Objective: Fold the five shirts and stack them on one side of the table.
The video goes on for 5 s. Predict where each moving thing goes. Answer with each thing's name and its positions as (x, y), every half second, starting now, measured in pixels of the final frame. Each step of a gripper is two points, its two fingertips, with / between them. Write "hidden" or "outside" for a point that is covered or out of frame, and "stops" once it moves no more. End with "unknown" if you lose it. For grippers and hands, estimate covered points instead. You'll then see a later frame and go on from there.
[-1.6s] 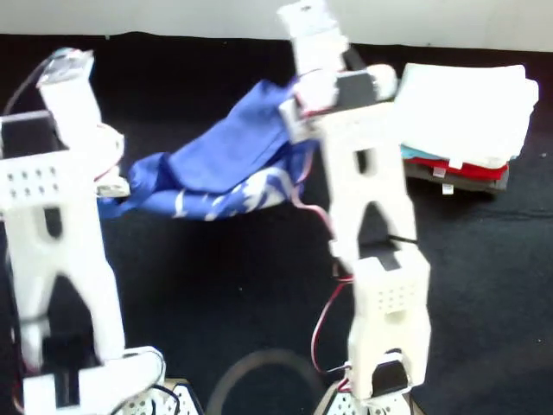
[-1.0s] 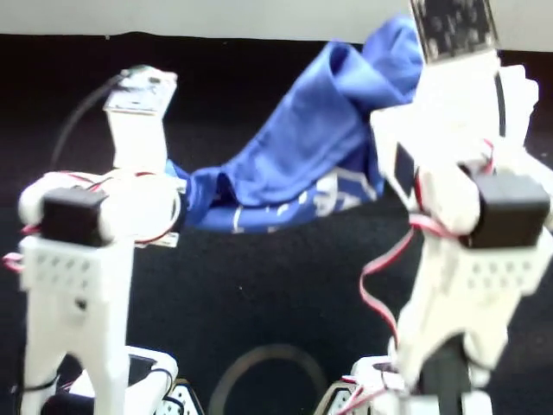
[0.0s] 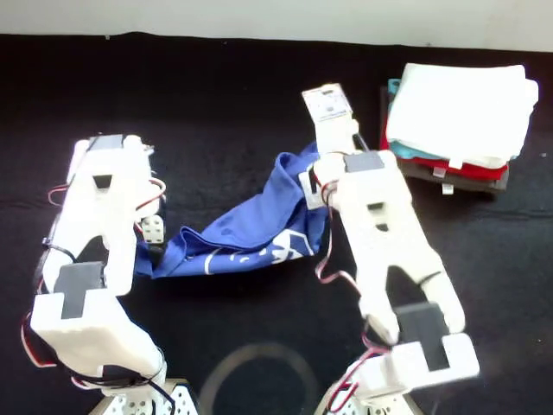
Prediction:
blue T-shirt with white print: (254, 228) (249, 224) (244, 220) (239, 216) (237, 205) (234, 195) (230, 190) (225, 188) (221, 185) (223, 170) (233, 153)
left gripper: (147, 265)/(153, 265) (136, 254)/(142, 254) (126, 243)/(132, 244) (115, 232)/(121, 233) (118, 239)/(124, 240) (121, 247)/(127, 248) (122, 250)/(128, 251) (122, 251)/(128, 252) (122, 249)/(128, 250) (123, 232)/(129, 233) (137, 206)/(143, 207)
right gripper: (321, 183)/(330, 181) (309, 195)/(326, 188) (298, 207)/(321, 196) (286, 219)/(317, 203) (276, 192)/(307, 177) (265, 166)/(298, 151) (260, 166)/(288, 152) (258, 182)/(279, 171) (260, 187)/(274, 179) (282, 144)/(290, 142) (312, 121)/(321, 119)

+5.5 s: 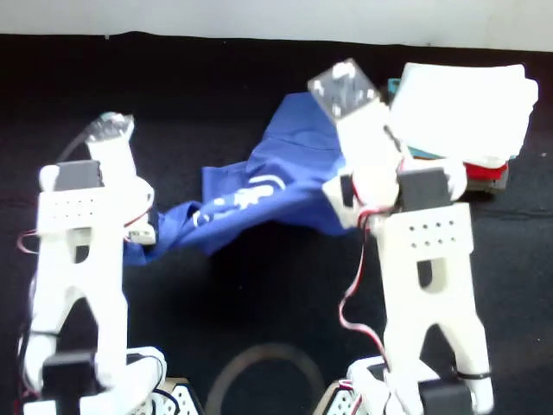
blue T-shirt with white print: (272, 184) (269, 199) (271, 203) (275, 200) (281, 196) (288, 190) (291, 189) (291, 192) (298, 191) (300, 195) (274, 223)
left gripper: (140, 246)/(146, 247) (119, 254)/(150, 255) (110, 249)/(151, 251) (109, 235)/(151, 240) (115, 233)/(155, 240) (132, 249)/(167, 257) (153, 256)/(177, 263) (173, 241)/(179, 244) (147, 219)/(153, 222) (121, 215)/(127, 217) (132, 263)/(138, 265)
right gripper: (344, 184)/(353, 181) (348, 221)/(356, 218) (360, 230)/(368, 227) (378, 220)/(386, 217) (393, 205)/(402, 204) (407, 183)/(415, 183) (410, 181)/(419, 181) (410, 186)/(418, 186) (427, 172)/(437, 171) (427, 157)/(439, 155) (336, 186)/(353, 181)

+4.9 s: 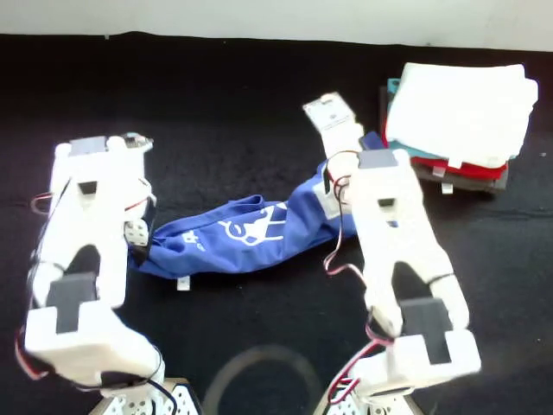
blue T-shirt with white print: (272, 223) (283, 223) (284, 222) (285, 221) (283, 219) (282, 218) (286, 200) (293, 180) (296, 187) (285, 279) (281, 311)
left gripper: (132, 263)/(138, 265) (129, 264)/(135, 265) (126, 264)/(132, 265) (124, 264)/(130, 265) (124, 264)/(130, 265) (124, 264)/(130, 265) (115, 238)/(121, 239) (87, 208)/(95, 208) (51, 198)/(62, 198) (19, 235)/(32, 231) (5, 253)/(18, 246)
right gripper: (336, 190)/(350, 185) (334, 170)/(365, 165) (331, 193)/(362, 188) (330, 209)/(358, 204) (335, 196)/(350, 193) (338, 190)/(347, 188) (376, 141)/(384, 141) (424, 91)/(440, 93) (468, 91)/(491, 96) (529, 214)/(535, 218) (551, 264)/(551, 266)

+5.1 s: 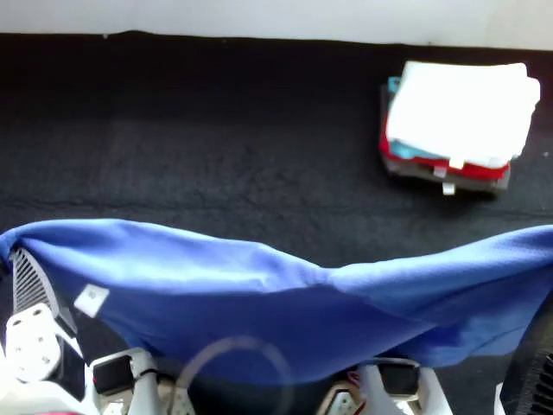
blue T-shirt with white print: (281, 310) (281, 311) (272, 207) (267, 188) (267, 206) (272, 219) (276, 227) (276, 231) (276, 233) stops
left gripper: (4, 254)/(17, 247) (0, 252)/(11, 246) (45, 158)/(56, 156) (82, 116)/(90, 116) (106, 155)/(112, 156) (124, 220)/(130, 221) (127, 264)/(133, 265) (126, 277)/(132, 278) (126, 284)/(133, 286) (128, 294)/(139, 297) (110, 250)/(138, 256)
right gripper: (551, 264)/(551, 266) (551, 261)/(551, 264) (421, 11)/(438, 15) (392, 34)/(403, 34) (374, 104)/(383, 104) (369, 169)/(377, 169) (379, 221)/(387, 221) (382, 268)/(390, 268) (381, 293)/(391, 294) (382, 298)/(398, 299) (390, 250)/(420, 252)

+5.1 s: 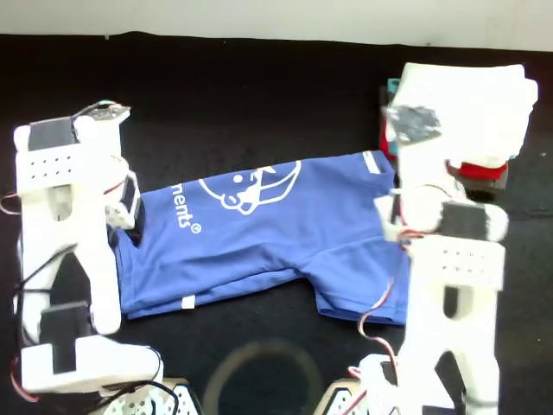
blue T-shirt with white print: (274, 236) (261, 229) (247, 222) (238, 219) (235, 219) (235, 219) (235, 219) (237, 220) stops
left gripper: (105, 239)/(137, 246) (102, 214)/(130, 219) (98, 189)/(122, 192) (86, 199)/(110, 199) (75, 235)/(102, 235) (81, 250)/(102, 251) (92, 248)/(102, 250) (92, 246)/(99, 248) (98, 246)/(105, 248) stops
right gripper: (392, 238)/(425, 239) (375, 215)/(407, 214) (358, 193)/(388, 189) (345, 181)/(375, 177) (338, 177)/(366, 174) (324, 211)/(350, 206) (313, 264)/(336, 255) (328, 286)/(342, 279) (299, 289)/(317, 278) (292, 306)/(310, 294) (311, 307)/(328, 297)

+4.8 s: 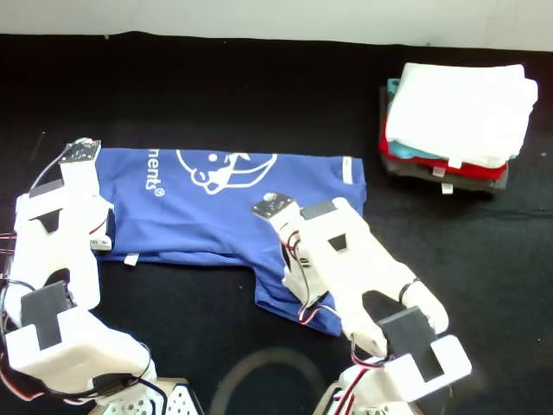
blue T-shirt with white print: (239, 221) (241, 226) (243, 228) (243, 228) (243, 230) (242, 229) (235, 214) stops
left gripper: (98, 246)/(105, 248) (100, 248)/(107, 250) (105, 252)/(111, 253) (108, 254)/(115, 256) (108, 254)/(115, 256) (109, 254)/(116, 256) (109, 254)/(116, 256) (109, 254)/(116, 256) (109, 254)/(116, 256) (101, 249)/(113, 248) (82, 235)/(107, 228)
right gripper: (308, 306)/(326, 295) (315, 310)/(331, 299) (314, 316)/(327, 307) (289, 329)/(308, 316) (292, 325)/(305, 316) (299, 306)/(306, 302) (317, 235)/(324, 232) (322, 187)/(333, 185) (274, 230)/(293, 220) (273, 221)/(291, 213) (287, 210)/(304, 202)

